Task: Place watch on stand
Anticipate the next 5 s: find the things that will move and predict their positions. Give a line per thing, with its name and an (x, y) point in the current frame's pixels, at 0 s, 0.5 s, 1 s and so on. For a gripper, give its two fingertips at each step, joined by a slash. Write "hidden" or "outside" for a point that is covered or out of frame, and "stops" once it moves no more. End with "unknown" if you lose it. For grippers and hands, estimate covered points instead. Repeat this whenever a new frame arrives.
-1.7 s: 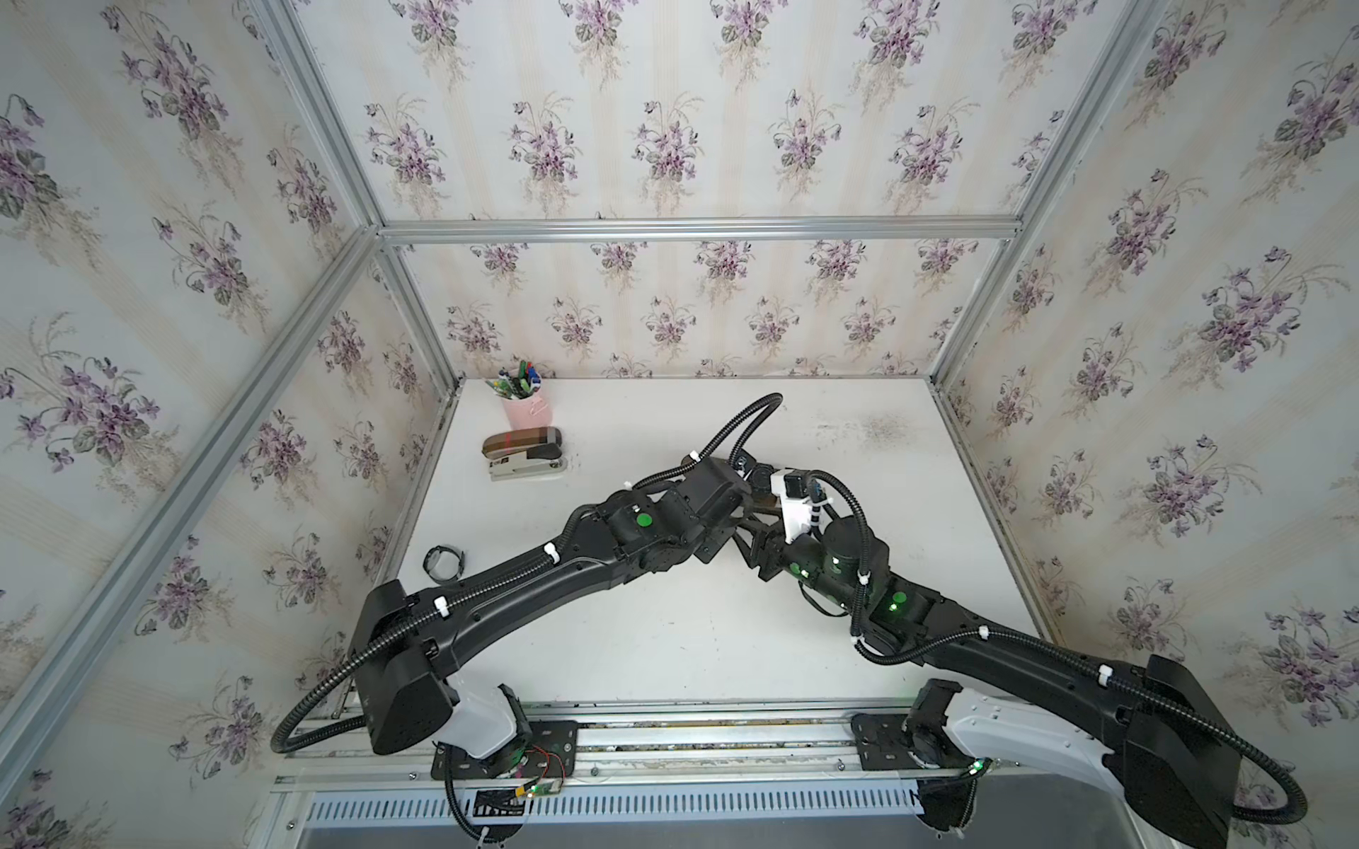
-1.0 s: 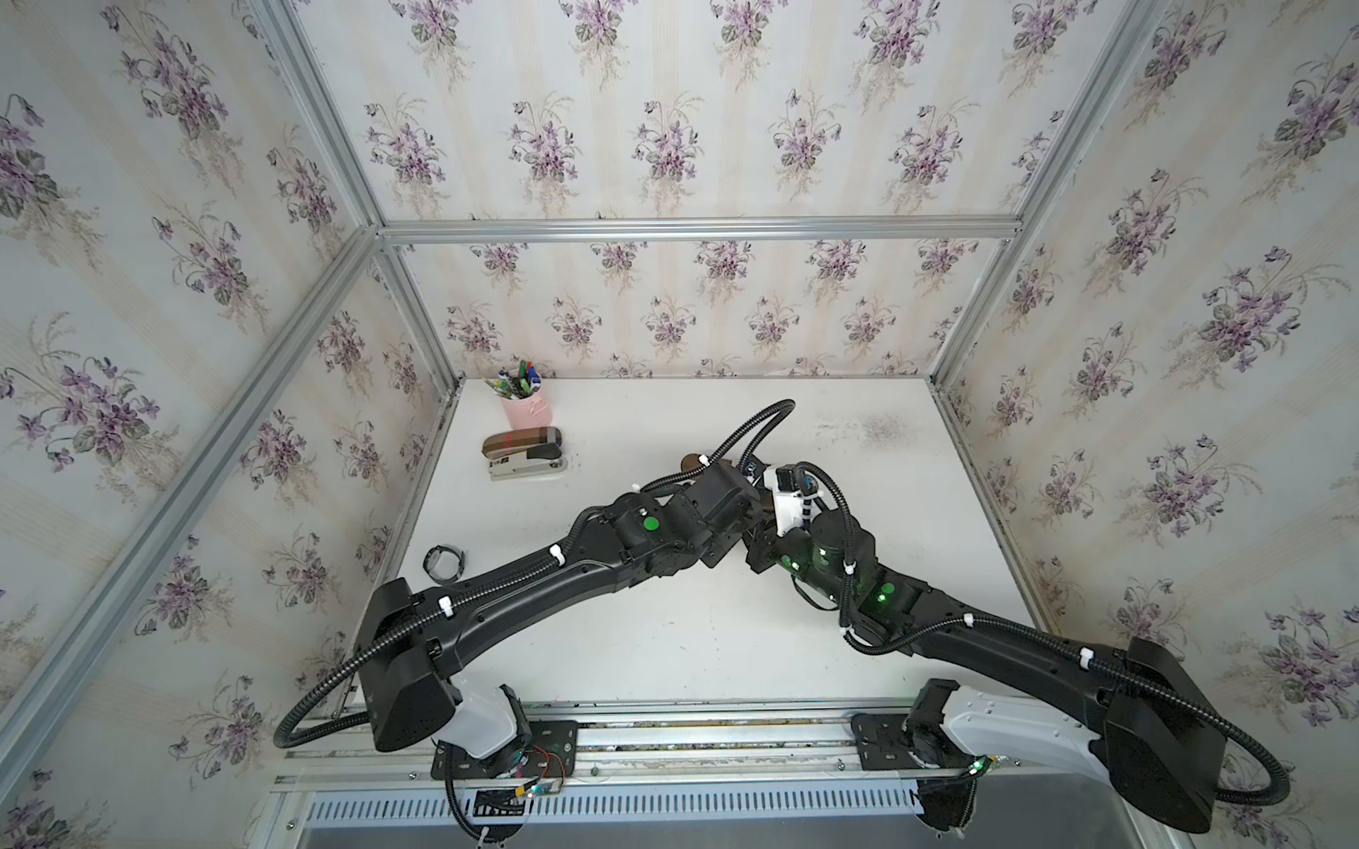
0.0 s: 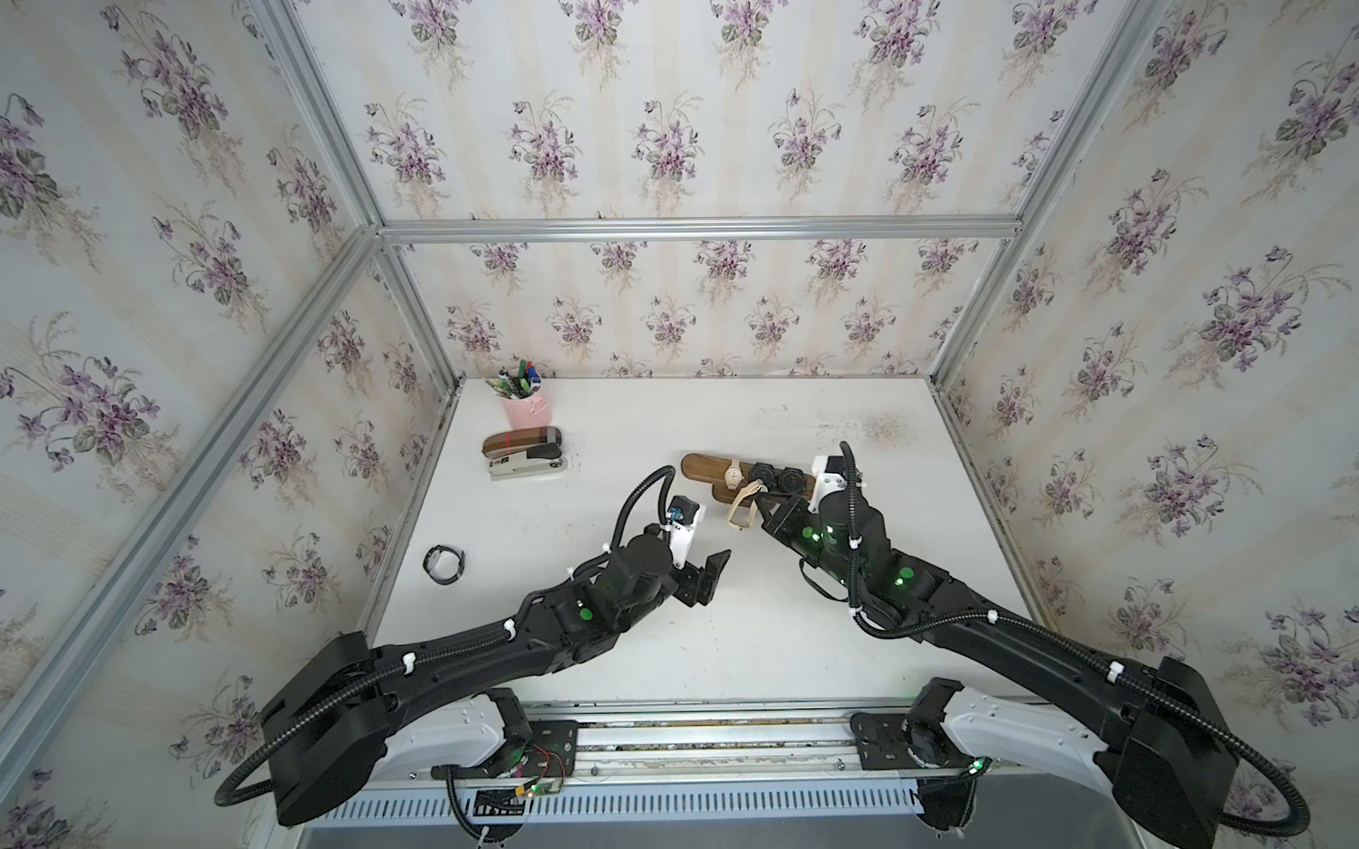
beige watch: (743, 501) (743, 499) (741, 496) (743, 494) (743, 491) (739, 483) (735, 475) hidden hidden hidden (681, 466)
robot's left gripper: (689, 529)/(728, 553) (712, 513)/(748, 538) (726, 501)/(755, 525) (724, 497)/(752, 520) (733, 497)/(750, 512) (733, 496)/(745, 507) (722, 483)/(737, 490) (682, 466)/(698, 470) (658, 440)/(673, 444) (669, 449)/(683, 453) (682, 455)/(695, 460)
robot's right gripper: (758, 497)/(758, 498) (758, 490)/(759, 491) (752, 491)/(752, 492) (752, 485)/(752, 485) (754, 483)/(754, 484) (757, 486)/(757, 487) (752, 493)/(752, 493) (789, 475)/(805, 486) (815, 481)/(837, 493) stops

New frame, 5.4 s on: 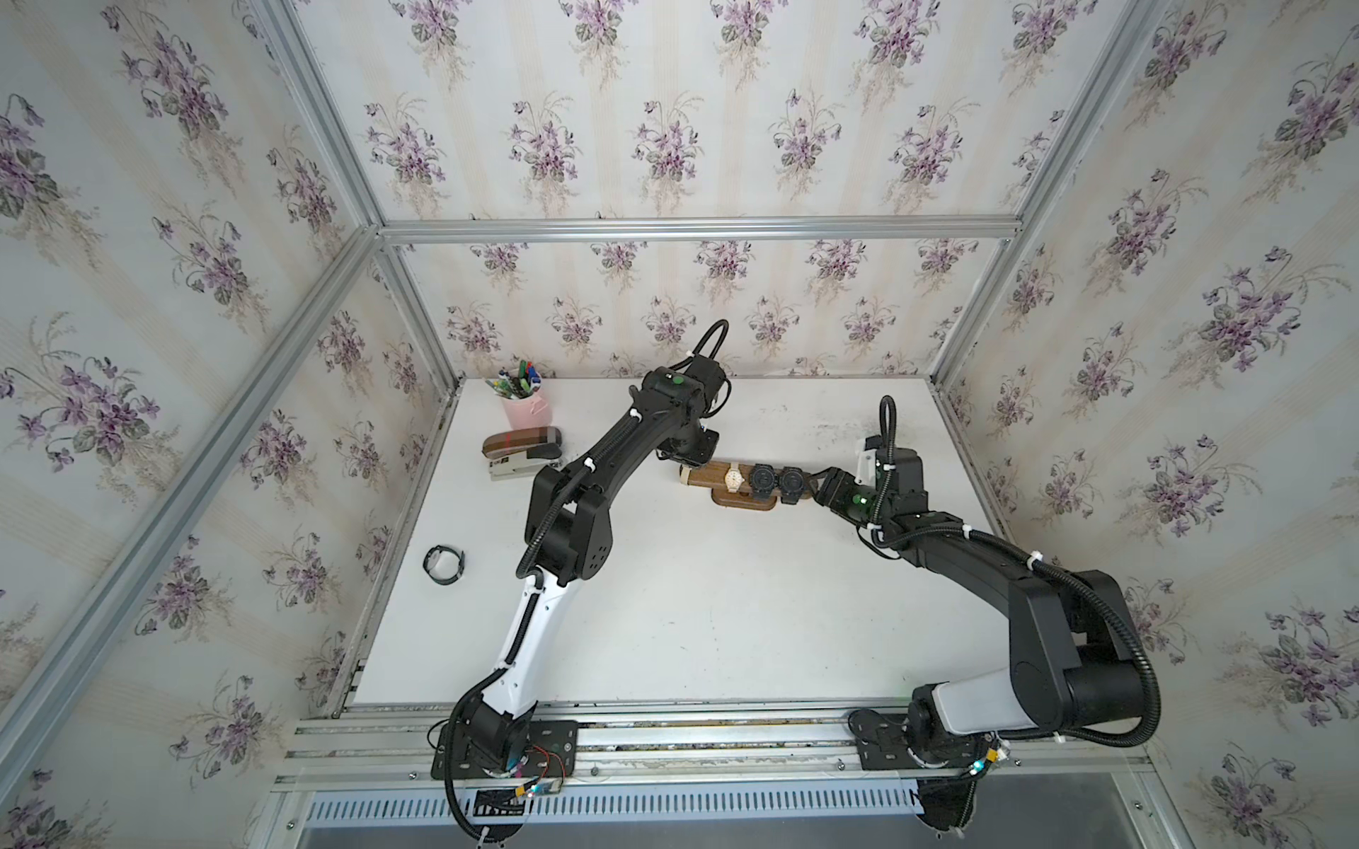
beige watch: (686, 471) (692, 473) (700, 475) (708, 477) stops
robot's left gripper: (686, 460)/(699, 465) (691, 463)/(711, 470) (699, 467)/(719, 473) (702, 470)/(719, 475) (702, 461)/(719, 464) (710, 467)/(724, 470) (702, 469)/(716, 472) (582, 490)/(616, 490) (448, 561)/(480, 536) (434, 579)/(452, 553) (431, 592)/(443, 569)
robot's right gripper: (807, 480)/(828, 493) (805, 474)/(825, 486) (806, 474)/(826, 486) (806, 474)/(826, 486) (807, 475)/(825, 486) (807, 474)/(825, 484) (804, 476)/(826, 487) (794, 491)/(822, 497) (783, 499)/(810, 503) (757, 502)/(786, 504) (763, 500)/(792, 502)

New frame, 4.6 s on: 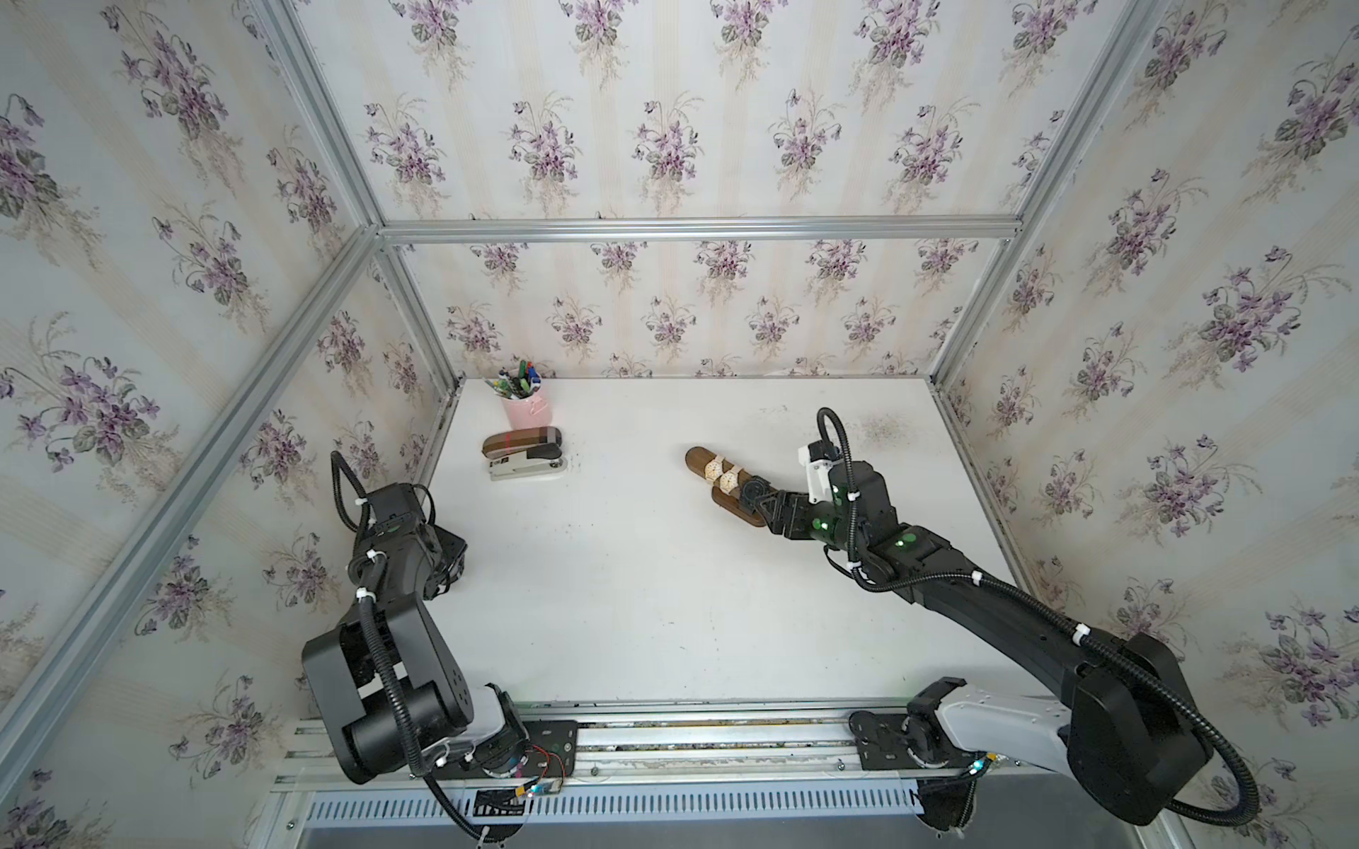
black watch: (444, 565) (469, 544) (493, 524) (518, 503) (630, 508) (725, 515) (743, 523) (740, 501) (738, 503) (747, 510) (747, 513)
robot's left gripper: (433, 582)/(451, 555) (435, 589)/(445, 570) (454, 572)/(454, 571) (505, 507)/(506, 506) (664, 498)/(665, 498) (720, 507)/(721, 508) (739, 510)/(740, 511) (735, 488)/(736, 489) (728, 496)/(729, 496) (735, 502)/(737, 502) (723, 511)/(733, 515)
robot's right gripper: (757, 502)/(785, 503) (765, 502)/(794, 504) (769, 506)/(798, 507) (766, 510)/(795, 513) (729, 524)/(753, 527) (760, 523)/(778, 518) (764, 525)/(781, 516) (747, 534)/(767, 524) (744, 524)/(759, 520) (743, 523)/(750, 521) (760, 515)/(761, 515)

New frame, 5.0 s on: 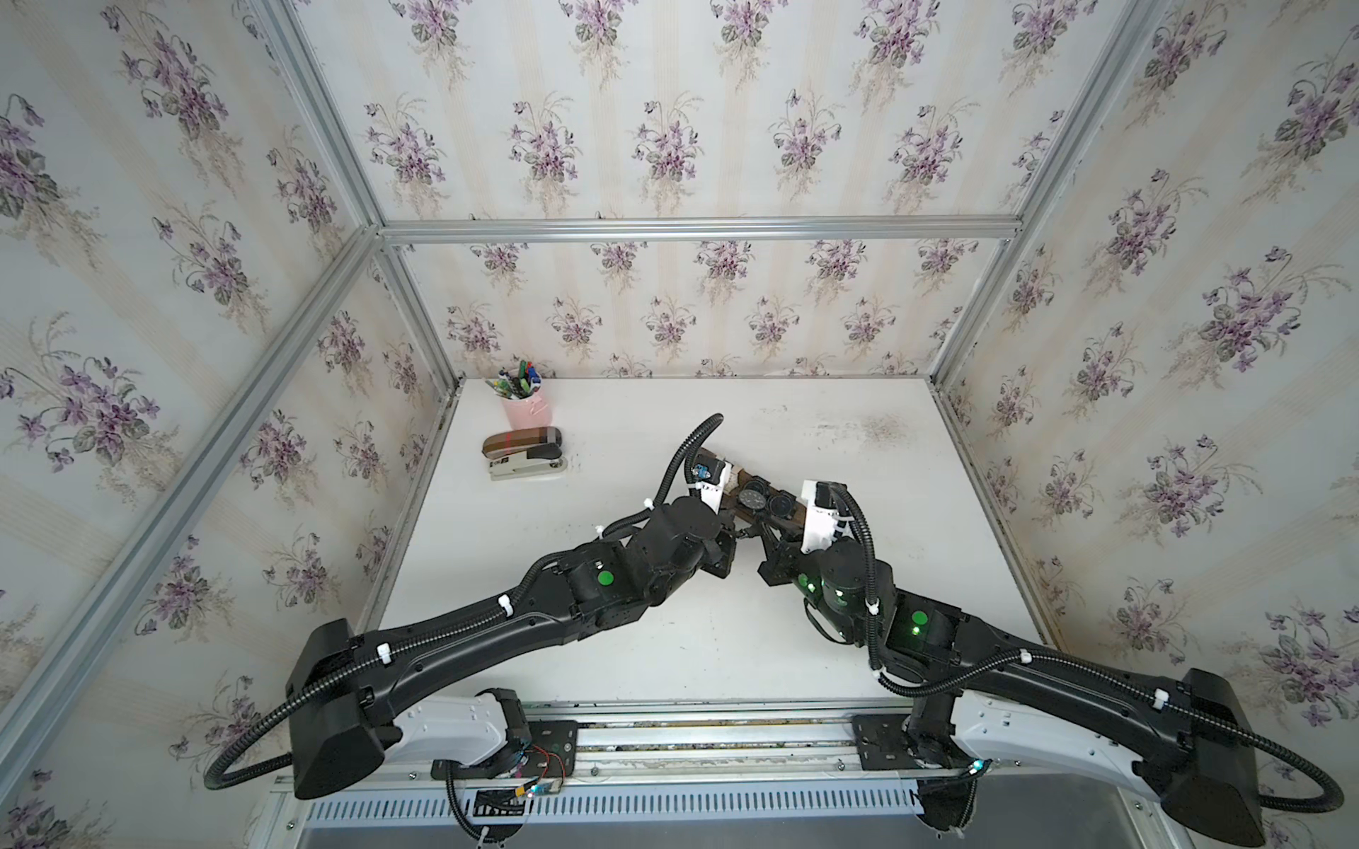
black watch: (747, 512) (743, 528) (734, 538) (729, 538) (727, 539) (723, 539) (700, 508) (679, 475) hidden hidden (697, 449)
robot's left gripper: (725, 510)/(733, 513) (683, 524)/(722, 556) (706, 521)/(746, 555) (709, 518)/(743, 545) (715, 525)/(742, 548) (719, 530)/(738, 546) (709, 519)/(729, 533) (660, 446)/(681, 451) (666, 422)/(685, 427) (677, 435)/(695, 441) (684, 445)/(702, 451)
robot's right gripper: (759, 516)/(760, 516) (760, 516)/(761, 516) (737, 524)/(738, 523) (733, 529)/(734, 528) (729, 531)/(730, 530) (728, 532)/(729, 531) (735, 534)/(755, 519) (787, 516)/(819, 515) (793, 531)/(829, 538) stops

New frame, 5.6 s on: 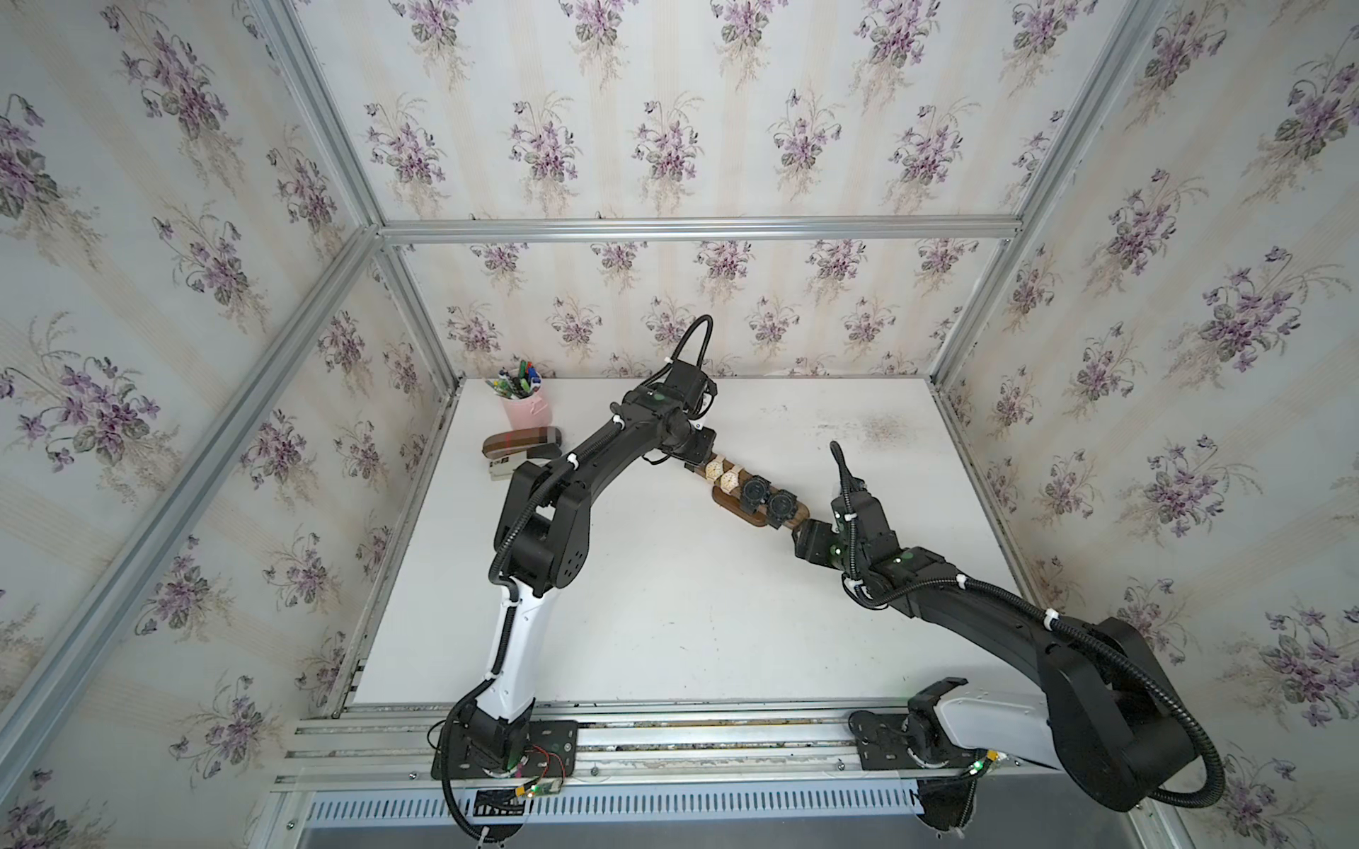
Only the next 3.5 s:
robot's left gripper: (693, 450)/(710, 456) (694, 451)/(713, 458) (693, 453)/(715, 461) (694, 452)/(713, 459) (607, 448)/(660, 453) (484, 513)/(542, 501) (491, 519)/(544, 508) (529, 492)/(578, 494)
robot's right gripper: (796, 531)/(831, 541) (797, 529)/(833, 538) (801, 527)/(837, 536) (802, 524)/(838, 533) (828, 496)/(868, 507) (878, 469)/(937, 488) (892, 506)/(947, 527) (864, 489)/(917, 497)

